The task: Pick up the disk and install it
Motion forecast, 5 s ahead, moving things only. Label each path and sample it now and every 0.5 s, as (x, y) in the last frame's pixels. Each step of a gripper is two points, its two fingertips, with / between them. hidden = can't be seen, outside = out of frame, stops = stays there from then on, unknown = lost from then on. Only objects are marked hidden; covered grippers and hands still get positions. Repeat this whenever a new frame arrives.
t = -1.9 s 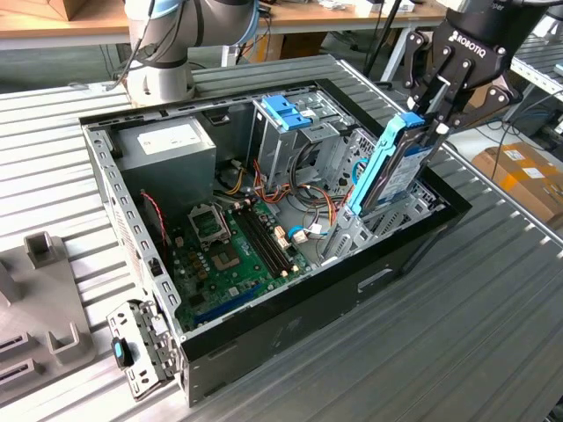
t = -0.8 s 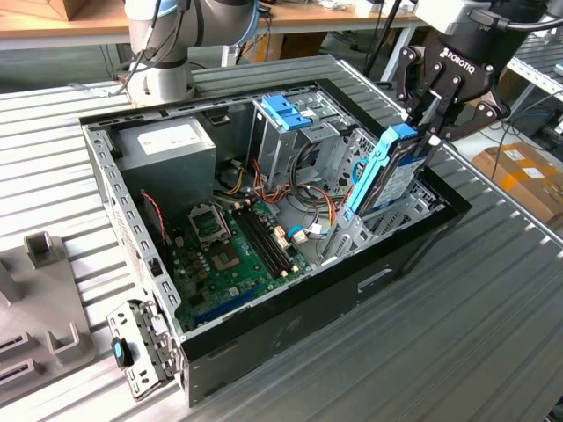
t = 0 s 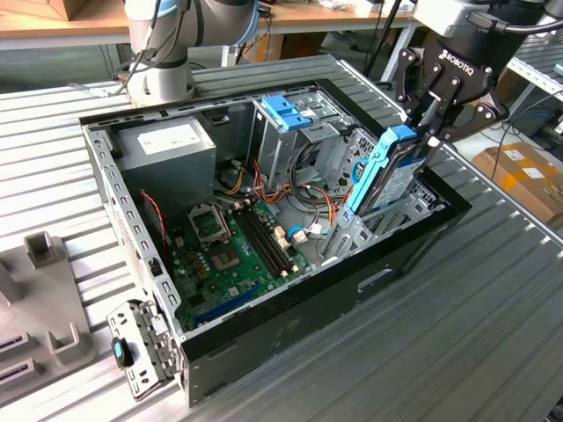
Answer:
hard drive in blue caddy: (393, 171) (392, 173) (390, 176) (388, 179) (386, 182) (384, 186) (384, 186) (384, 186) (383, 188) (380, 193) (379, 194)
gripper: (405, 141)/(418, 153) (405, 141)/(418, 153) (403, 143)/(417, 156) (399, 150)/(413, 162) (395, 156)/(409, 169) (394, 158)/(407, 171) (394, 158)/(407, 171) (394, 158)/(407, 171) (393, 160)/(406, 173) (389, 167)/(401, 180) (388, 168)/(401, 181)

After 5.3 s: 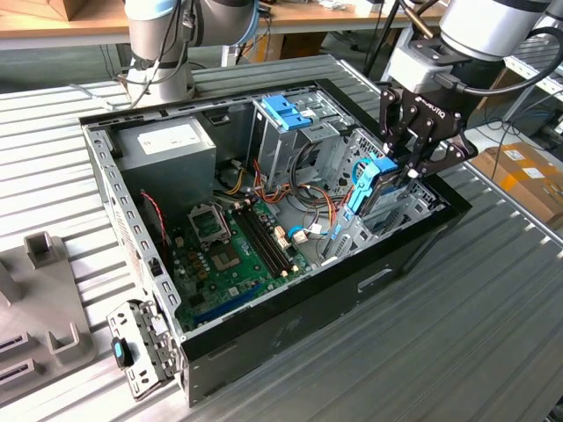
hard drive in blue caddy: (379, 194) (379, 195) (379, 195) (376, 199) (374, 203) (373, 204) (372, 206) (370, 209) (367, 215) (362, 222) (362, 222)
gripper: (388, 169)/(400, 181) (388, 169)/(400, 181) (388, 169)/(400, 182) (385, 174)/(397, 186) (382, 179)/(394, 191) (382, 179)/(394, 191) (379, 184)/(391, 196) stops

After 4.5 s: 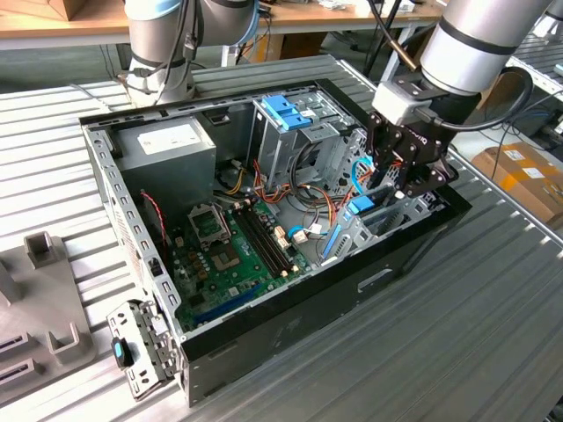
gripper: (376, 185)/(390, 201) (376, 184)/(391, 200) (377, 183)/(392, 199) (377, 183)/(392, 199) (378, 181)/(393, 197) (381, 176)/(397, 192) (384, 170)/(400, 186) (385, 168)/(401, 185) (384, 163)/(399, 179) (383, 161)/(398, 177) (385, 159)/(400, 174)

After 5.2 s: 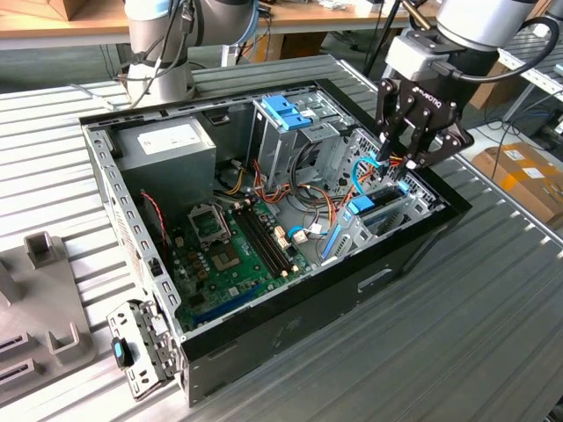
gripper: (385, 158)/(401, 174) (385, 156)/(400, 172) (385, 153)/(400, 168) (381, 160)/(396, 176) (381, 162)/(396, 177) (384, 166)/(392, 174) (386, 169)/(389, 171) (386, 169)/(389, 172) (389, 171)/(392, 173) (388, 175)/(391, 178) (386, 179)/(388, 182)

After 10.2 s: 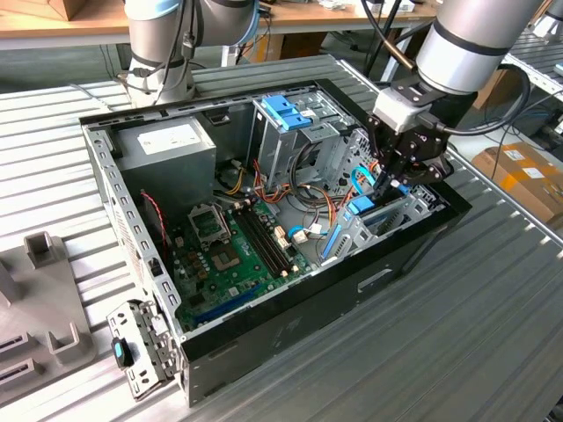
gripper: (383, 186)/(386, 189) (381, 185)/(387, 191) (384, 179)/(391, 185) (387, 173)/(394, 180) (389, 170)/(396, 176) (389, 170)/(396, 176) (390, 169)/(397, 175) (394, 166)/(401, 173) (402, 163)/(409, 169) stops

